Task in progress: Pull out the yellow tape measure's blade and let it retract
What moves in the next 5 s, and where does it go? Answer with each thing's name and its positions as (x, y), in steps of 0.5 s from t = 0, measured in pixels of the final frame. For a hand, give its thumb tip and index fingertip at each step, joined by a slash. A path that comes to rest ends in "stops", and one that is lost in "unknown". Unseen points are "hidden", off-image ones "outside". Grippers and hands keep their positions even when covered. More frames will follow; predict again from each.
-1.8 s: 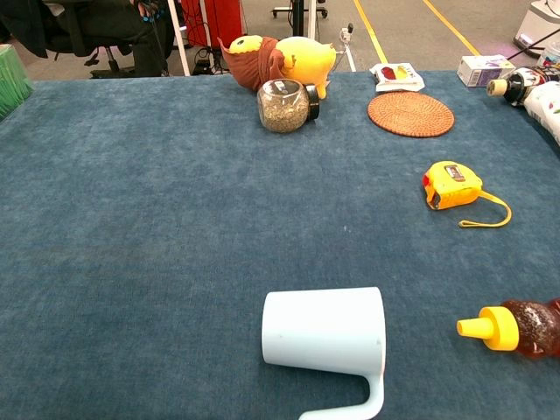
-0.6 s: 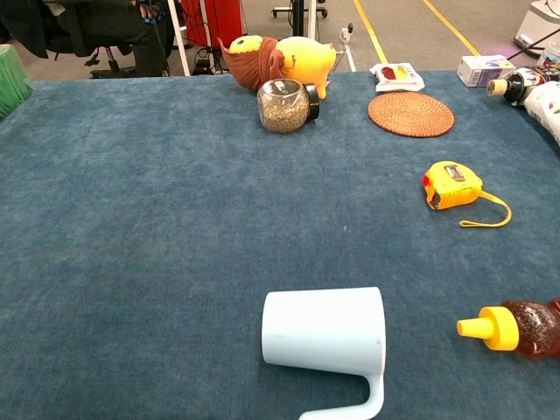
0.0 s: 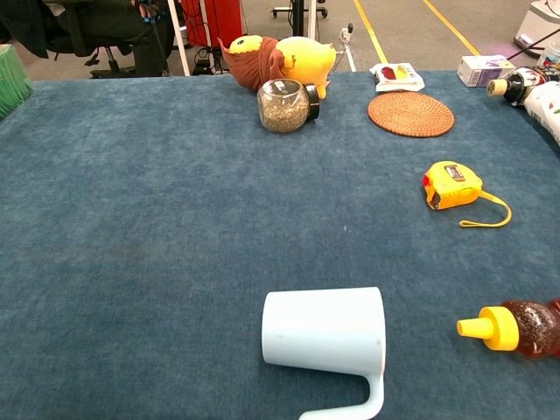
right robot hand: outside outside (492, 182)/(462, 132) (457, 184)/(424, 125) (458, 182)/(422, 126) (464, 186)/(428, 136) (458, 199)/(422, 151) (462, 202)/(428, 158) (462, 202)/(433, 164) (456, 203)/(435, 166) (445, 200)/(428, 164)

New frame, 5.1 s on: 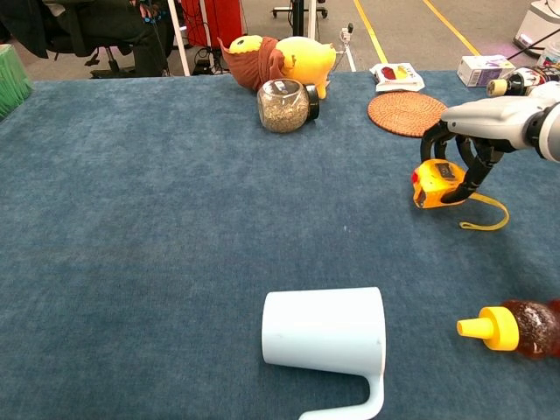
yellow tape measure: (440, 184) (407, 180) (374, 175) (358, 169) (343, 175) (333, 180) (332, 175) (330, 166) (333, 159) (336, 155) (337, 153)
left robot hand: outside outside (120, 167)/(105, 152) (191, 178)/(176, 158) (234, 186)/(218, 165) (275, 179)/(242, 166) (293, 173)/(258, 167) (303, 166)/(274, 157) (305, 162)/(282, 151) (305, 159)/(289, 145) (303, 163)/(294, 130)
right robot hand: (442, 199)/(425, 163) (408, 198)/(393, 157) (374, 193)/(364, 151) (356, 187)/(351, 144) (340, 192)/(336, 150) (329, 197)/(327, 155) (327, 190)/(327, 150) (325, 181)/(326, 142) (327, 173)/(329, 135) (329, 169)/(332, 131) (331, 167)/(334, 128)

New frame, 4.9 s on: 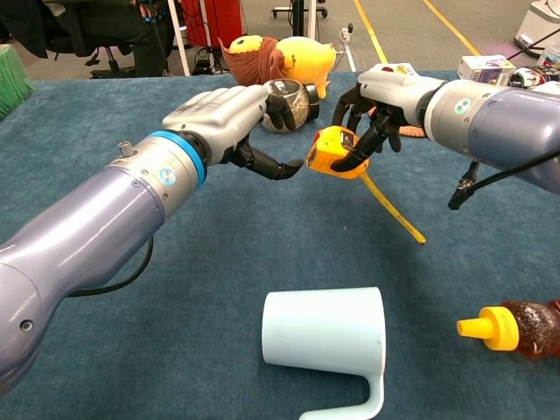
yellow tape measure: (338, 152) (333, 155) (329, 156) (329, 155) (334, 154) (338, 152) (339, 151) (339, 153) (342, 155) (351, 158) (362, 161)
left robot hand: (302, 162)/(292, 129) (307, 166)/(299, 131) (313, 169)/(305, 132) (318, 167)/(309, 129) (314, 158)/(304, 132) (309, 146)/(299, 140) (306, 142)/(300, 144) (303, 141)/(304, 139) (289, 139)/(291, 136) (262, 141)/(265, 137) (221, 139)/(226, 135)
right robot hand: (332, 166)/(335, 128) (327, 169)/(330, 130) (323, 170)/(326, 131) (323, 170)/(326, 130) (327, 169)/(330, 129) (331, 166)/(335, 126) (334, 165)/(337, 126) (333, 167)/(336, 128) (337, 169)/(339, 130) (345, 172)/(344, 133) (358, 179)/(352, 136)

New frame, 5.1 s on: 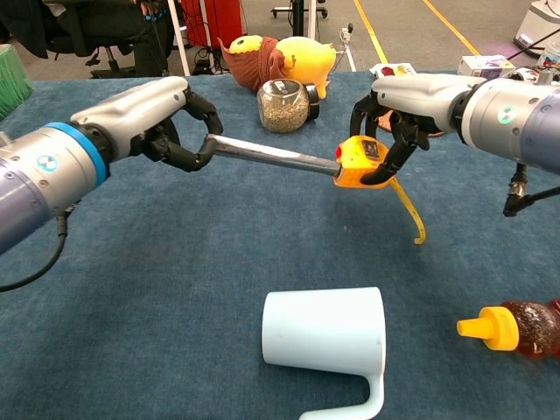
yellow tape measure: (364, 162) (379, 159) (400, 163) (422, 169) (437, 174) (438, 176) (426, 173) (418, 170) (420, 167) (433, 175) (437, 192)
left robot hand: (212, 138)/(217, 133) (176, 133)/(186, 127) (130, 132)/(143, 125) (88, 145)/(103, 138) (47, 154)/(65, 146) (55, 159)/(75, 152) (135, 163)/(148, 157) (225, 184)/(232, 163) (249, 190)/(259, 136) (163, 157)/(177, 92) (80, 151)/(97, 84)
right robot hand: (361, 180)/(354, 137) (376, 178)/(368, 135) (398, 181)/(388, 138) (421, 186)/(409, 144) (437, 191)/(423, 149) (438, 194)/(424, 152) (426, 191)/(412, 149) (418, 188)/(405, 146) (419, 184)/(408, 142) (433, 192)/(420, 151) (444, 205)/(419, 156)

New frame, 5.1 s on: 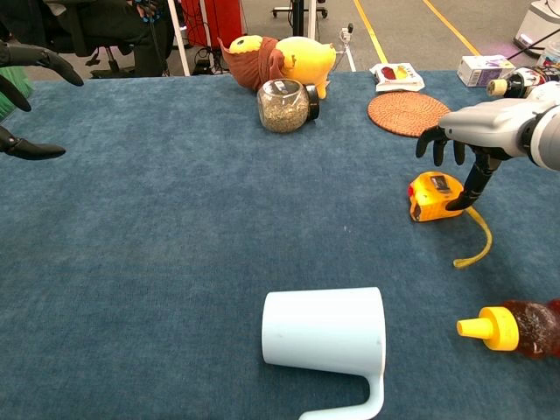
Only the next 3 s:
left robot hand: (64, 151)/(81, 84) (42, 149)/(58, 82) outside outside outside outside outside
right robot hand: (446, 207)/(418, 157) (441, 189)/(422, 145) (450, 152)/(459, 132) (501, 150)/(514, 130) outside outside outside

